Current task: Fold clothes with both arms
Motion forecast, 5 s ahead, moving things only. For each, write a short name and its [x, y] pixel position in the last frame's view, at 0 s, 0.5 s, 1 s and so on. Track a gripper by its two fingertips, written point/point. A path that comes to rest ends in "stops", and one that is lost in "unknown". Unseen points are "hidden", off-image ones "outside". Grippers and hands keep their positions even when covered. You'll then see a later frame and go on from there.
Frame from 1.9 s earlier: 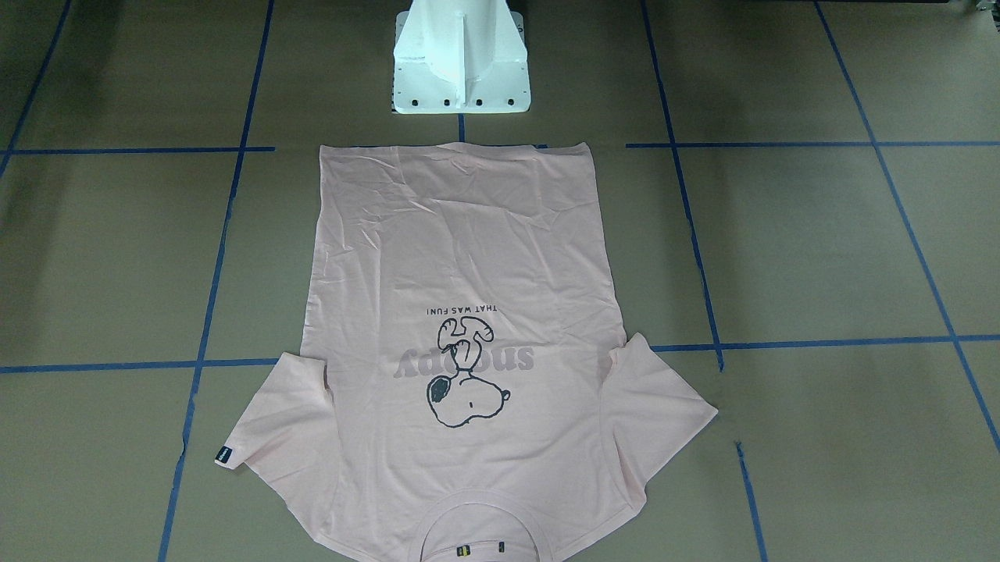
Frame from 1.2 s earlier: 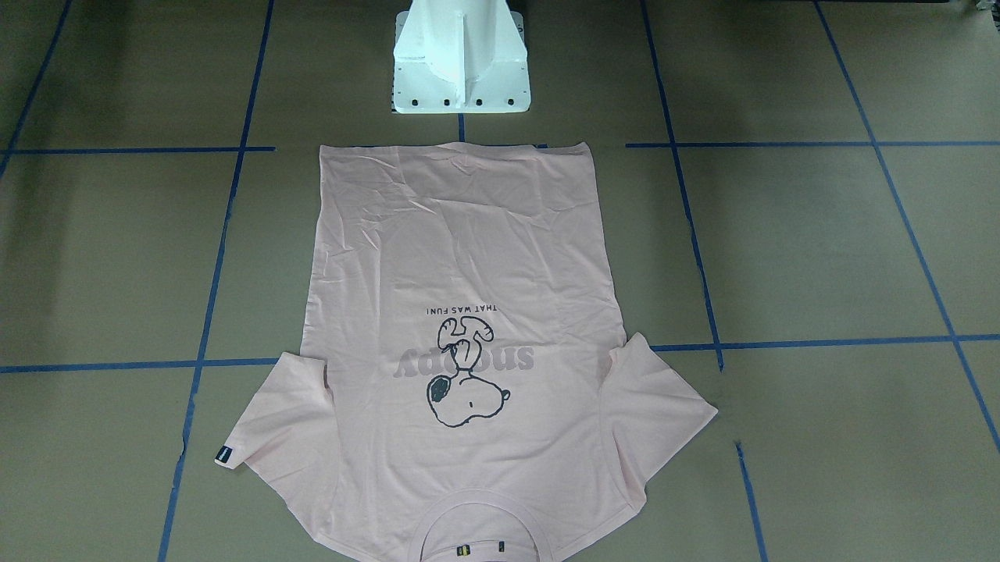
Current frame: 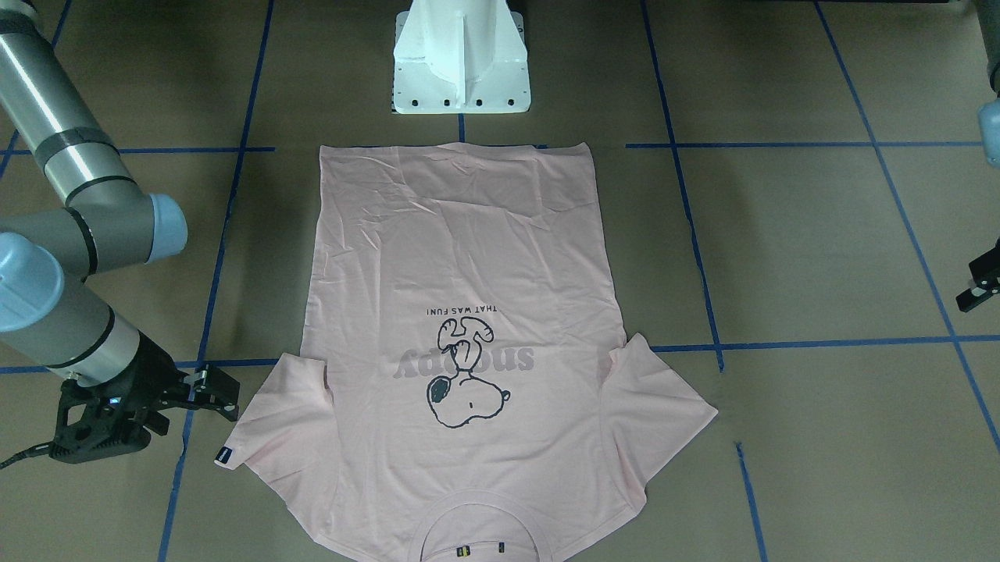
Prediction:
robot's left gripper: outside/[964, 306] outside/[957, 317] outside/[958, 317] outside/[958, 317] outside/[958, 317] outside/[959, 318] outside/[959, 318] outside/[959, 318] outside/[959, 318] outside/[956, 318] [963, 350]/[897, 335]
robot's right gripper: [234, 416]/[170, 429] [246, 446]/[183, 458] [258, 455]/[197, 466] [261, 454]/[202, 465] [251, 458]/[221, 464] [244, 462]/[243, 462] [280, 447]/[278, 447] [326, 432]/[325, 432] [389, 450]/[387, 451] [422, 443]/[389, 451] [453, 420]/[388, 431]

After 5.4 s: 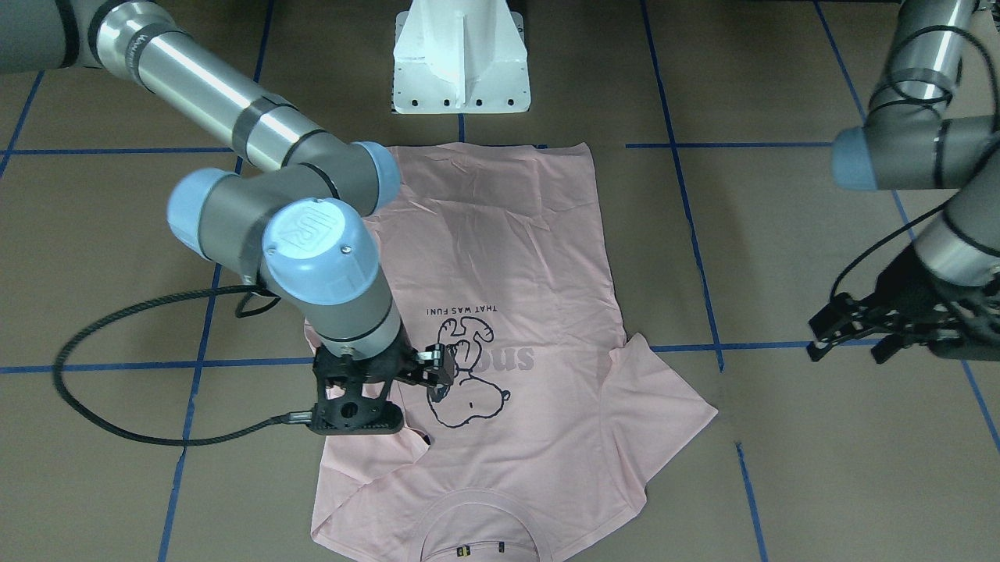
robot's left gripper: [824, 364]/[766, 366] [754, 396]/[699, 404] [735, 405]/[682, 411] [731, 408]/[682, 414] [723, 412]/[687, 417] [703, 417]/[694, 418] [665, 413]/[664, 413] [553, 410]/[552, 410] [542, 410]/[522, 415] [563, 363]/[507, 371] [608, 263]/[553, 265]
robot's right gripper: [396, 372]/[327, 371] [282, 347]/[211, 354] [267, 339]/[197, 346] [268, 338]/[198, 345] [269, 338]/[199, 345] [269, 339]/[199, 346] [268, 339]/[199, 345] [268, 338]/[198, 344] [268, 337]/[199, 343] [272, 298]/[206, 303] [318, 206]/[263, 206]

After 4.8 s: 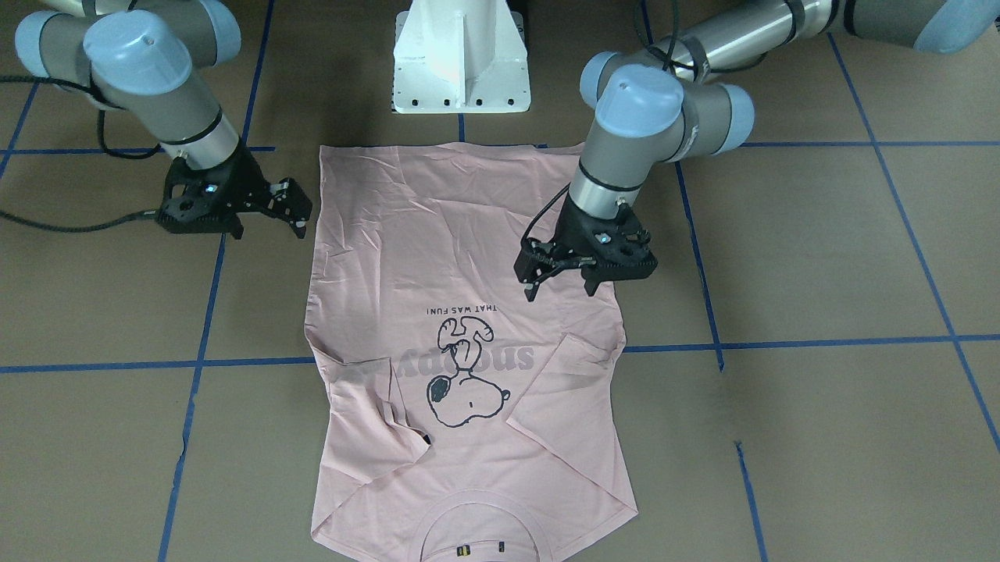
robot's left gripper: [585, 298]/[530, 302] [639, 225]/[584, 225] [642, 220]/[587, 220] [642, 220]/[587, 220] [642, 220]/[587, 220] [634, 218]/[580, 218] [609, 190]/[561, 196] [595, 150]/[555, 166] [595, 140]/[556, 157] [600, 144]/[563, 162] [598, 147]/[565, 162]
robot's right gripper: [301, 237]/[243, 239] [343, 161]/[294, 157] [346, 158]/[299, 152] [345, 160]/[301, 155] [334, 158]/[318, 156] [328, 155]/[327, 155] stops

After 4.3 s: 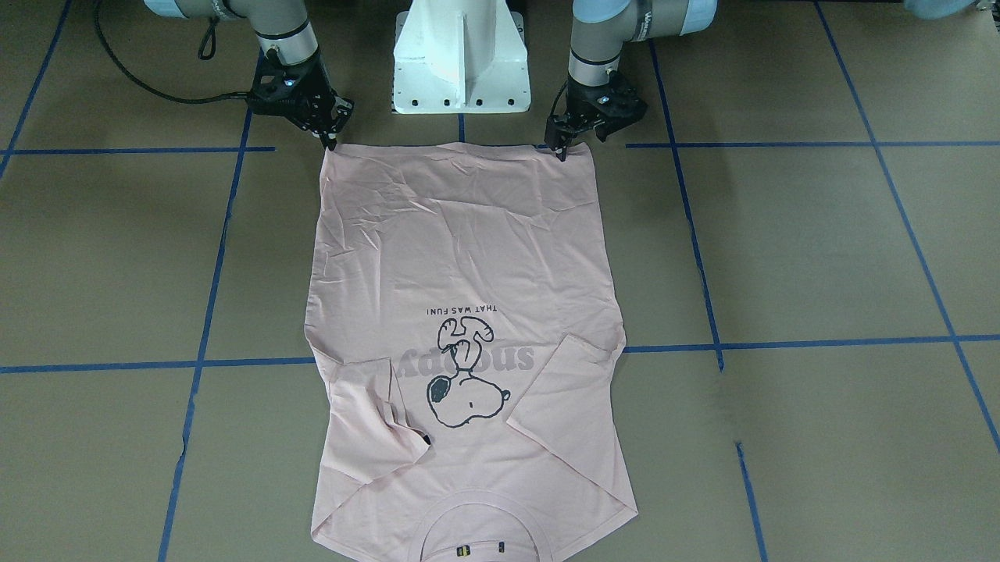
pink Snoopy T-shirt: [466, 362] [466, 362] [466, 362] [466, 362] [466, 361] [466, 360] [461, 322] [462, 282] [463, 259] [465, 284] [468, 309]
robot's left gripper: [599, 142]/[561, 159] [600, 146]/[564, 163] [595, 149]/[567, 162] [592, 148]/[566, 161] [582, 152]/[570, 157] [575, 148]/[575, 148] [576, 112]/[576, 113] [566, 44]/[566, 44] [582, 85]/[581, 85] [615, 171]/[614, 171] [629, 243]/[628, 243]
robot's right gripper: [332, 148]/[331, 148] [330, 149]/[329, 149] [329, 149]/[328, 149] [328, 149]/[327, 149] [328, 150]/[326, 150] [325, 148]/[324, 148] [311, 114]/[310, 114] [312, 59]/[312, 59] [321, 108]/[320, 108] [326, 211]/[325, 211] [318, 297]/[317, 296]

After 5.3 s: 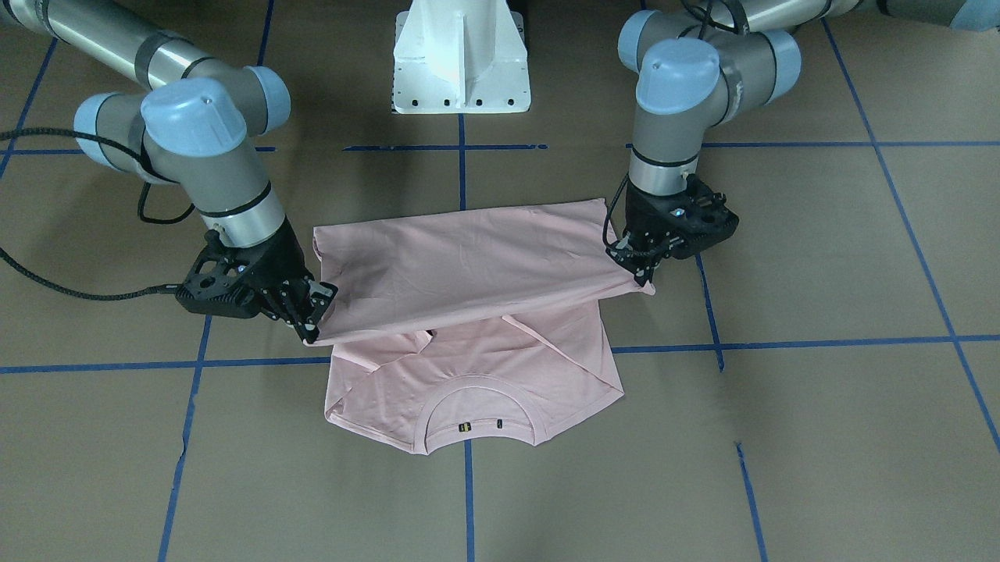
pink Snoopy T-shirt: [469, 322] [471, 325] [473, 329] [473, 329] [473, 329] [473, 329] [473, 329] [473, 329] [473, 329] [473, 329] [452, 309]
robot's left gripper: [643, 282]/[642, 283] [649, 325]/[648, 325] [644, 342]/[643, 343] [644, 346]/[644, 347] [644, 348]/[639, 350] [659, 337]/[622, 357] [651, 318]/[603, 340] [634, 294]/[585, 316] [625, 286]/[576, 308] stops
robot's right gripper: [314, 338]/[313, 338] [320, 376]/[319, 376] [332, 398]/[331, 398] [336, 406]/[335, 406] [340, 405]/[337, 404] [355, 392]/[305, 389] [338, 290]/[281, 287] [353, 256]/[301, 252] [351, 259]/[304, 255] [334, 260]/[323, 259] [325, 256]/[324, 256]

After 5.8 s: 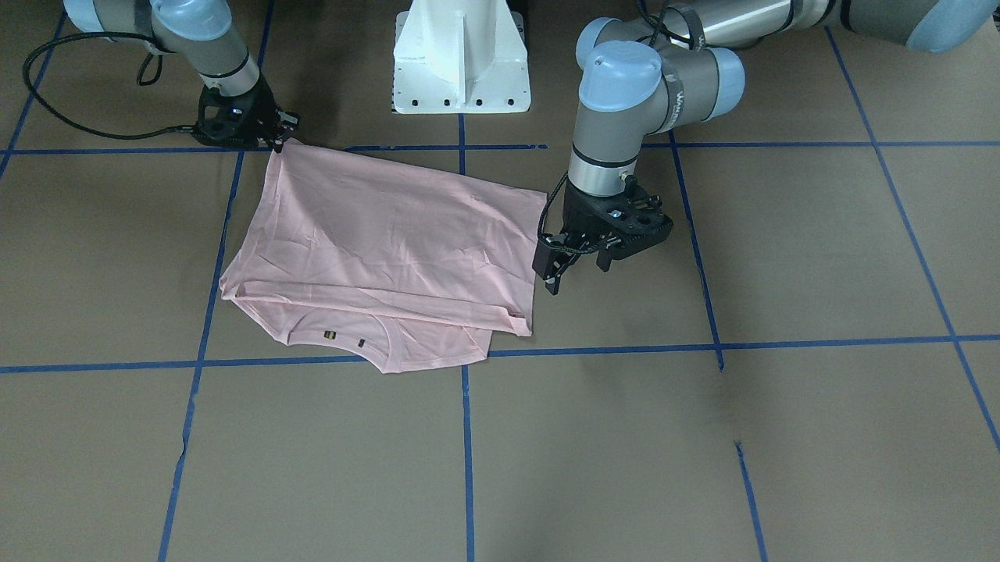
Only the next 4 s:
pink Snoopy T-shirt: [392, 254] [378, 238] [377, 236] [377, 236] [377, 236] [377, 236] [385, 243] [404, 258] [423, 273]
robot's left gripper: [601, 271]/[553, 292] [584, 250]/[535, 268] [549, 194]/[507, 214] [551, 181]/[515, 205] [550, 184]/[517, 208] [543, 193]/[523, 208] [533, 203]/[532, 204] [564, 249]/[563, 250] [574, 330]/[573, 331]
robot's right gripper: [279, 150]/[278, 150] [306, 108]/[290, 105] [339, 113]/[294, 108] [352, 118]/[305, 115] [352, 119]/[305, 115] [351, 120]/[304, 116] [349, 121]/[302, 117] [347, 128]/[300, 124] [339, 144]/[291, 138]

